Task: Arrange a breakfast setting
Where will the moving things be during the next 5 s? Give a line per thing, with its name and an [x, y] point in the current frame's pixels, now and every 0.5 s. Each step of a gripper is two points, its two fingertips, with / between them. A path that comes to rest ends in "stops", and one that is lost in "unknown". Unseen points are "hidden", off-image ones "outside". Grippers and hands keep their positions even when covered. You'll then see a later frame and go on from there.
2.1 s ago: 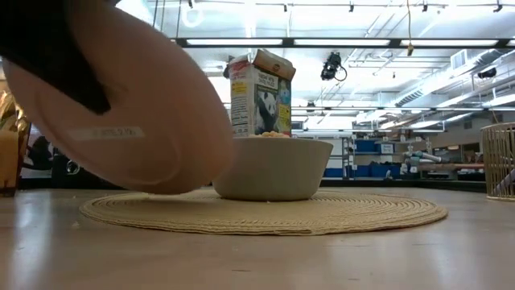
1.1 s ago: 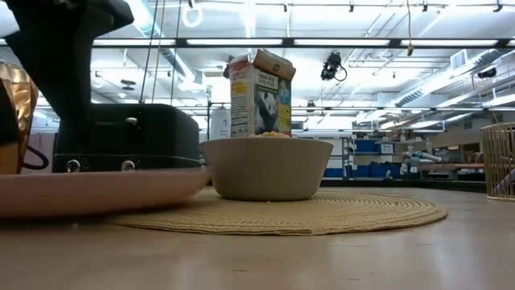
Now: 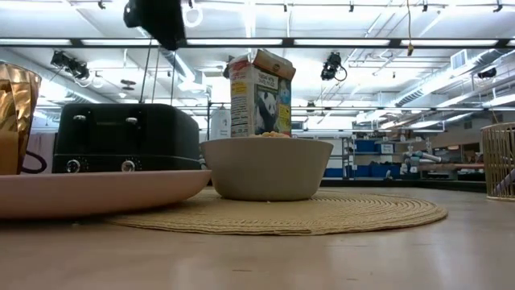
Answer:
bagel half: hidden hidden hidden hidden hidden hidden hidden [164, 11] [110, 83] [90, 147] [94, 155]
robot's left gripper: [176, 53]/[183, 40] [173, 87]/[187, 85] [175, 108]/[189, 108] [170, 118]/[183, 118] [172, 123]/[182, 123] [178, 101]/[182, 101] [192, 20]/[195, 17] outside [137, 69]/[135, 60] [121, 133]/[120, 125] [125, 154]/[125, 144]

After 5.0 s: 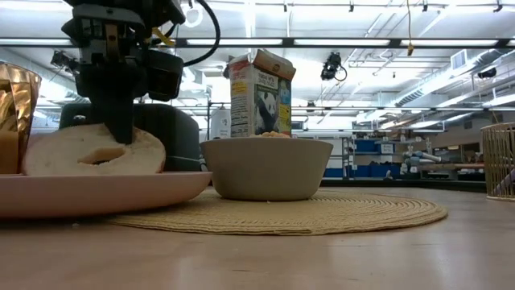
bagel half: [94, 155] [98, 171] stops
robot's left gripper: [125, 154]/[125, 144] [125, 157]/[124, 140] [178, 57]/[176, 31] outside outside outside outside outside outside outside outside
robot's right gripper: outside outside outside outside/[506, 71] outside outside [487, 40]/[467, 60] outside outside outside outside/[492, 131]

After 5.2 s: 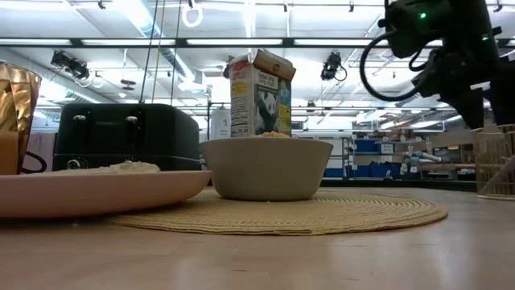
gold wire utensil holder: [504, 163] [485, 163] [485, 163] [485, 163] [485, 163] [485, 163] [487, 163] [488, 163] [485, 163] stops
spoon with lavender handle: [508, 164] [491, 156] [491, 156] [491, 156] [491, 156] [491, 156] [492, 156] [494, 157] [487, 155] [480, 152] [480, 152]
robot's right gripper: [507, 133]/[481, 133] [470, 109]/[451, 109] outside/[488, 67] outside outside/[508, 114] outside/[509, 116] outside outside [495, 113]/[491, 113] [490, 100]/[484, 101] [475, 102]/[471, 106]

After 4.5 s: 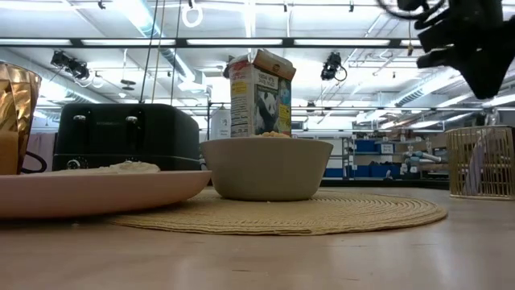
gold wire utensil holder: [481, 163] [481, 163] [481, 163] [481, 163] [481, 163] [486, 163] [488, 163] [488, 163] [488, 163] [485, 163] [471, 163]
spoon with lavender handle: [480, 152] [480, 152] [480, 152] [481, 152] [482, 152] [485, 152] [486, 151] [486, 151] [486, 151] [483, 150] [468, 142]
robot's right gripper: [490, 100]/[484, 101] [475, 102]/[471, 106] [481, 115]/[481, 120] [489, 119]/[490, 124] [492, 122]/[489, 127] [488, 125]/[481, 128] [463, 117]/[462, 118] [478, 113]/[482, 117] [498, 115]/[505, 119] [502, 120]/[503, 120] [473, 105]/[473, 105]

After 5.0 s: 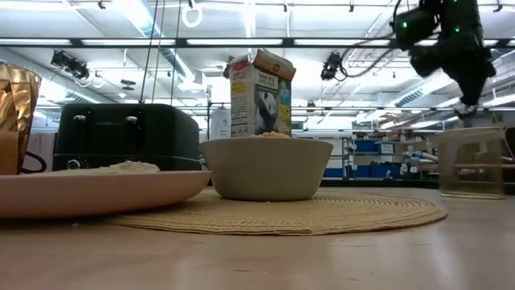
gold wire utensil holder: [471, 163] [452, 163] [433, 163] stops
spoon with lavender handle: [468, 142] [448, 109] [427, 77] [407, 106] [399, 151] [394, 163] [384, 174] [374, 186] [369, 192] stops
robot's right gripper: [473, 105]/[473, 105] [434, 67]/[434, 67] [427, 57]/[427, 58] [392, 95]/[392, 96] [375, 133]/[375, 133] [379, 145]/[379, 145] [373, 165]/[372, 165] [367, 185]/[364, 187] [372, 190]/[362, 193] [367, 140]/[359, 144] [367, 142]/[379, 148]

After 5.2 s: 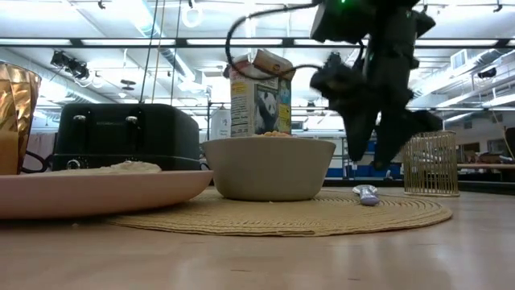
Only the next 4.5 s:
gold wire utensil holder: [430, 164] [430, 164] [430, 164] [430, 164] [430, 164] [430, 164] [431, 164] [452, 163] [488, 161] [497, 161]
spoon with lavender handle: [366, 195] [368, 195] [381, 196] stops
robot's right gripper: [354, 164]/[376, 172] [355, 195]/[378, 199] [367, 196]/[383, 199] [363, 195]/[375, 198] [365, 170]/[377, 172] [381, 111]/[391, 113] [418, 139]/[428, 140] [451, 148]/[459, 148] [513, 126]/outside [412, 72]/[419, 80]

